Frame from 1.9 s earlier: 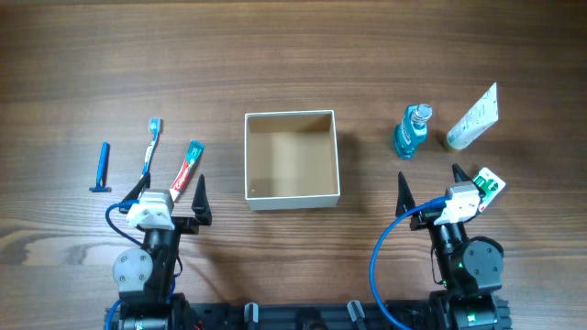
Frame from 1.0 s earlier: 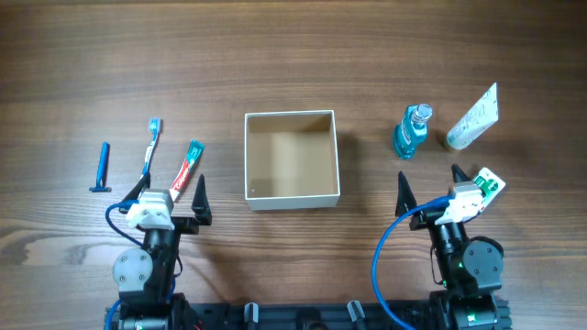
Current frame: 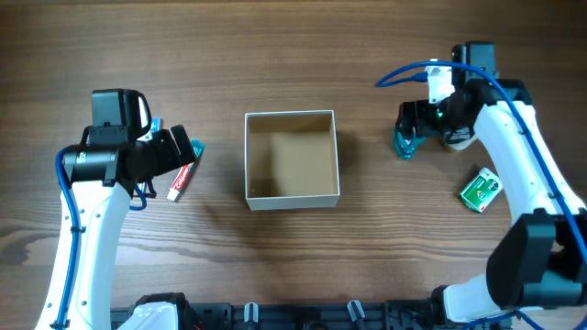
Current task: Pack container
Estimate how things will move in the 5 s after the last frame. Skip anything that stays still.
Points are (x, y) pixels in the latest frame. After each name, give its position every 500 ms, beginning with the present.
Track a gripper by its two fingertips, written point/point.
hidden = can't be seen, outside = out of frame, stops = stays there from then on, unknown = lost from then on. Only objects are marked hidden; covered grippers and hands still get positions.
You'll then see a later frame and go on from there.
blue mouthwash bottle: (411, 132) (374, 105) (329, 111) (281, 126) (263, 132) stops
white lotion tube: (474, 120) hidden hidden (474, 120) (474, 120) (457, 116) (373, 98) (310, 112) (297, 116) stops
robot's right gripper: (400, 126)/(439, 123) (407, 122)/(419, 121) (267, 127)/(282, 124) (252, 126)/(281, 120) (442, 59)/(492, 71) (480, 115)/(493, 118) (419, 81)/(421, 81) (307, 115)/(309, 114) (320, 87)/(350, 88) (505, 163)/(531, 197) (468, 182)/(491, 204)

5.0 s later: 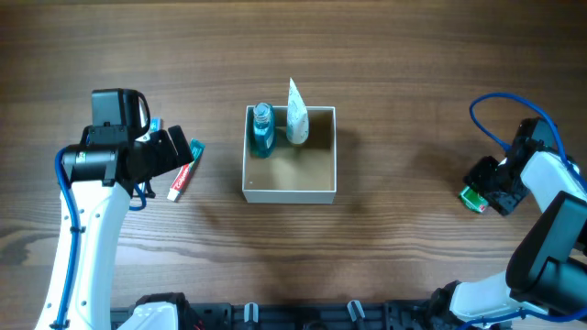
green soap box: (482, 190) (422, 124) (318, 162) (303, 166) stops
red and teal toothpaste tube: (186, 171) (186, 171) (186, 171) (186, 171) (186, 171) (182, 172) hidden (277, 168) stops
blue and white toothbrush: (149, 157) (149, 157) (149, 157) (149, 157) (149, 157) (149, 157) (149, 157) (149, 157) (149, 157) (154, 156) (204, 152)
robot's left gripper: (136, 165)/(183, 148) (136, 165)/(183, 148) (136, 165)/(183, 148) (143, 169)/(188, 154) (167, 178)/(200, 176) (184, 179)/(185, 179) (272, 136)/(273, 136) (272, 139)/(294, 165) (112, 136)/(159, 132) (157, 159)/(172, 159) (172, 128)/(172, 128)
robot's right gripper: (470, 184)/(489, 202) (402, 112)/(420, 107) (294, 175)/(315, 143) (404, 95)/(455, 102) (403, 103)/(452, 113) (403, 108)/(452, 118) (408, 101)/(455, 115) (431, 96)/(475, 118) (430, 97)/(474, 117) stops

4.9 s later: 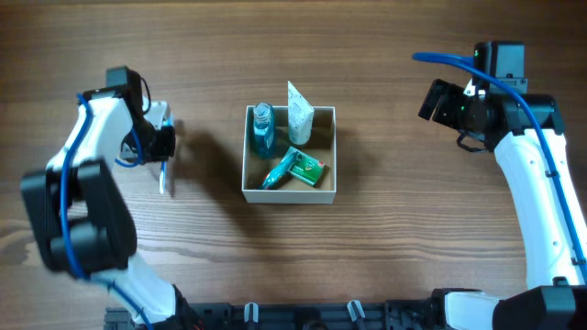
blue and white toothbrush: (165, 153) (310, 149) (300, 172) stops
blue razor: hidden (102, 168) (102, 168) (102, 168) (110, 165) (185, 167) (277, 171) (298, 168) stops
robot's left gripper: (167, 159)/(167, 159) (297, 162)/(297, 162) (267, 134)/(290, 169) (65, 155)/(113, 140) (112, 164)/(117, 162) (160, 113)/(160, 113) (287, 142)/(296, 159) (135, 90)/(190, 98) (94, 173)/(160, 172) (93, 180)/(160, 179) (94, 180)/(161, 179)
robot's right gripper: (429, 103)/(474, 122) (430, 98)/(475, 117) (429, 100)/(475, 119) (429, 102)/(474, 121) (429, 104)/(474, 123) (429, 104)/(474, 123) (429, 102)/(475, 121) (415, 62)/(465, 64) (432, 192)/(487, 192) (442, 208)/(500, 203) (403, 176)/(454, 164)

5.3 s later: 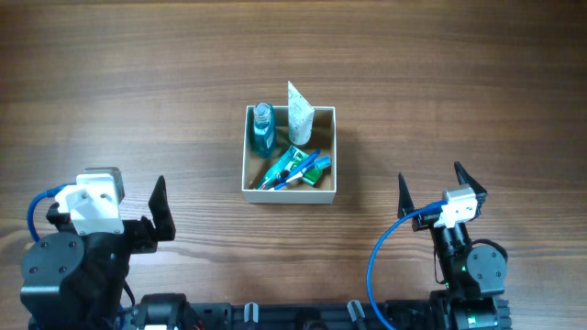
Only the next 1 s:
robot's left gripper: (94, 180)/(161, 179) (139, 166)/(193, 168) (152, 175)/(201, 177)

